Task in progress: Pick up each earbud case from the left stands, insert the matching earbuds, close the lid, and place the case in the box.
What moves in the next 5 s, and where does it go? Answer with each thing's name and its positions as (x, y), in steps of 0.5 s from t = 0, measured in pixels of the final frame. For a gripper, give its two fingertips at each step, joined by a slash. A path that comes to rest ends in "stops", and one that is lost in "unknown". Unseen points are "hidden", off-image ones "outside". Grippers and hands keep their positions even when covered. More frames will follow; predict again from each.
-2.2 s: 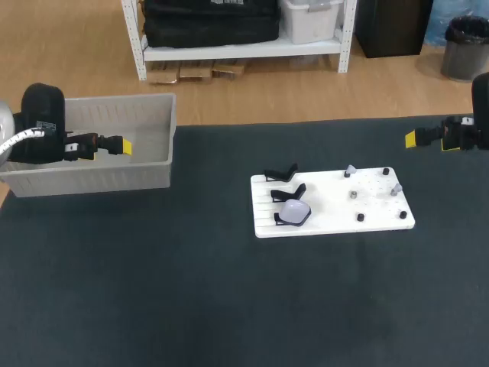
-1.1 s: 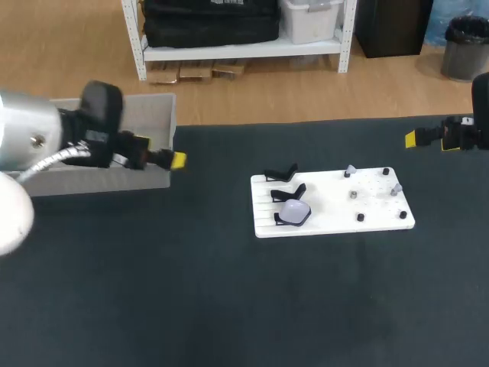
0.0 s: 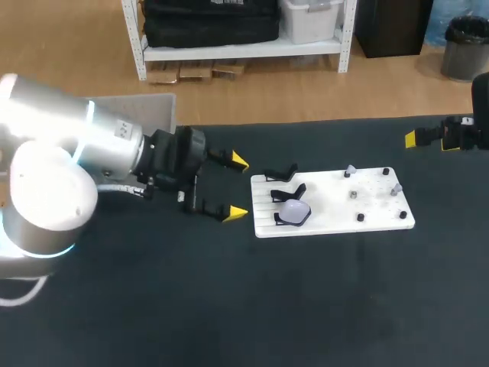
lavender earbud case: (294, 212) (294, 212) (294, 212) (294, 212) (294, 212) (294, 212) (295, 212) (295, 209) (288, 191) (289, 171) (298, 159)
robot's left gripper: (246, 170)/(245, 212) (262, 189)/(271, 226) (274, 195)/(285, 228) (287, 207)/(292, 223) (292, 208)/(296, 221) (292, 209)/(296, 223) (292, 211)/(296, 223) (294, 212)/(296, 221) (286, 191)/(288, 201) (288, 169)/(290, 179) (297, 157)/(298, 167)
robot's right gripper: (409, 145)/(442, 148) (409, 145)/(442, 148) (409, 145)/(442, 148) (409, 145)/(442, 148) (409, 145)/(442, 148) (409, 145)/(442, 148) (409, 145)/(442, 148) (409, 145)/(442, 148) (409, 145)/(442, 148) (356, 154)/(390, 153) (322, 169)/(358, 165)

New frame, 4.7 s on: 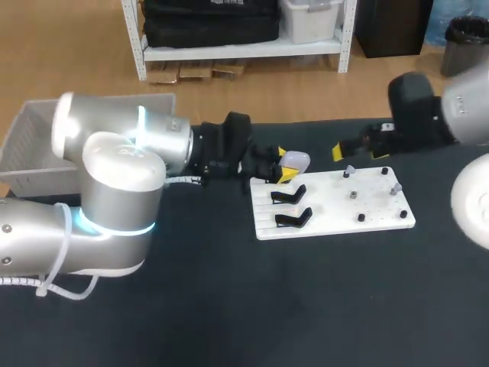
lavender earbud case: (294, 163) (301, 156) (302, 157) (303, 157) (292, 154) (293, 152) (305, 144) stops
robot's left gripper: (293, 162)/(295, 172) (300, 154)/(301, 164) (303, 156)/(304, 166) (302, 161)/(303, 171) (293, 156)/(295, 165) (292, 156)/(293, 165) (307, 148)/(309, 157) stops
robot's right gripper: (337, 158)/(373, 156) (317, 172)/(353, 167) (314, 167)/(350, 164) (321, 155)/(357, 152) (354, 158)/(394, 151) (363, 159)/(405, 151) (376, 173)/(420, 163) (383, 191)/(428, 179) (392, 197)/(414, 190) (390, 196)/(410, 190) (393, 194)/(408, 189)

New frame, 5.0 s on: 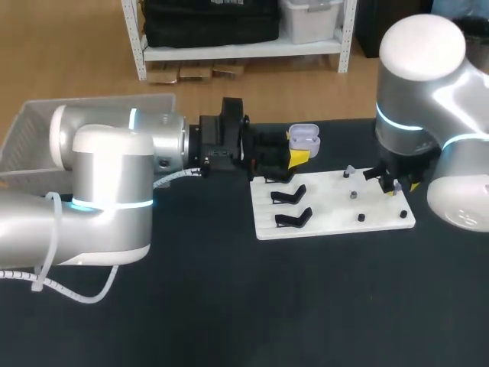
lavender earbud: (397, 188) (397, 188) (398, 184) (398, 167) (392, 167) (391, 166) (378, 151) (353, 139) (334, 136) (323, 133) (313, 131)
robot's right gripper: (393, 194)/(408, 189) (394, 194)/(405, 191) (396, 193)/(404, 191) (395, 173)/(403, 170) (386, 176)/(395, 173) (386, 174)/(395, 170) (379, 156)/(389, 154) (344, 146)/(355, 147) (336, 139)/(345, 142) (319, 132)/(329, 134) (314, 134)/(323, 135)

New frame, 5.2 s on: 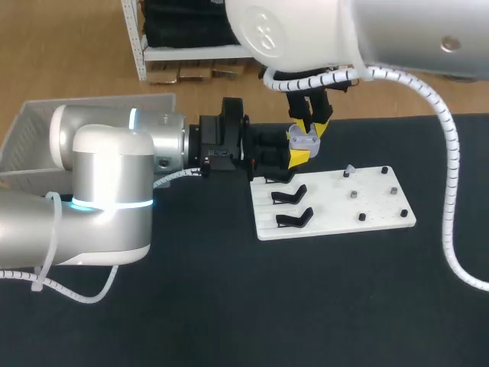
lavender earbud: (313, 131) (308, 134) (309, 135) (309, 136) (309, 137) (309, 139) stops
robot's right gripper: (314, 133)/(322, 135) (309, 137)/(317, 139) (309, 138)/(318, 141) (311, 138)/(319, 140) (309, 140)/(318, 142) (310, 143)/(318, 145) (307, 138)/(324, 143) (308, 128)/(330, 135) (313, 123)/(369, 141) (331, 123)/(386, 148) (351, 126)/(403, 141)

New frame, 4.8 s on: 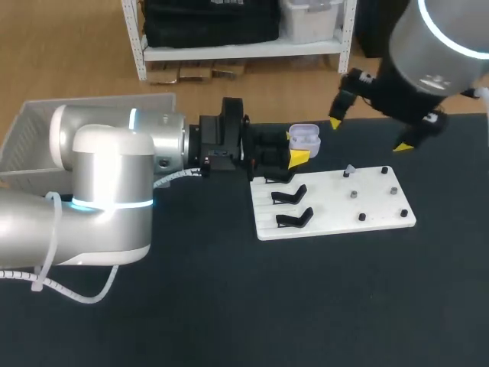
lavender earbud: (351, 170) (351, 170) (351, 170) (351, 170) (351, 170) (351, 170) (351, 170) (351, 170) (351, 171) (351, 170) (360, 150)
robot's right gripper: (341, 127)/(396, 148) (356, 141)/(399, 148) (338, 166)/(380, 169) (342, 175)/(366, 177) (344, 174)/(363, 177) (344, 173)/(362, 176) (344, 175)/(359, 178) (345, 175)/(356, 177) (345, 176)/(355, 178) (347, 174)/(354, 176) (358, 157)/(365, 158)

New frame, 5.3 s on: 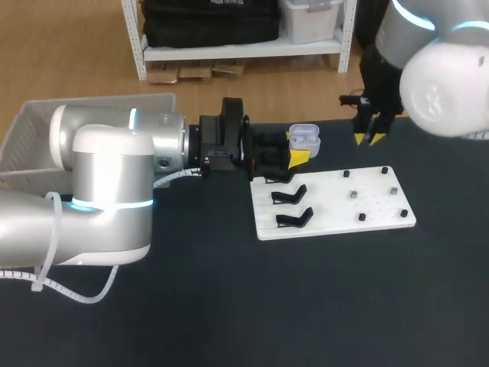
lavender earbud: (365, 138) (349, 129) (331, 127) (314, 132) (303, 135) (302, 138) (303, 139) (306, 141) (303, 140) stops
robot's right gripper: (361, 142)/(369, 142) (348, 118)/(356, 117) (324, 131)/(331, 128) (304, 137)/(311, 133) (300, 137)/(306, 134) (300, 139)/(306, 136) (300, 137)/(307, 133) (303, 143)/(309, 139) (301, 142)/(307, 138) stops

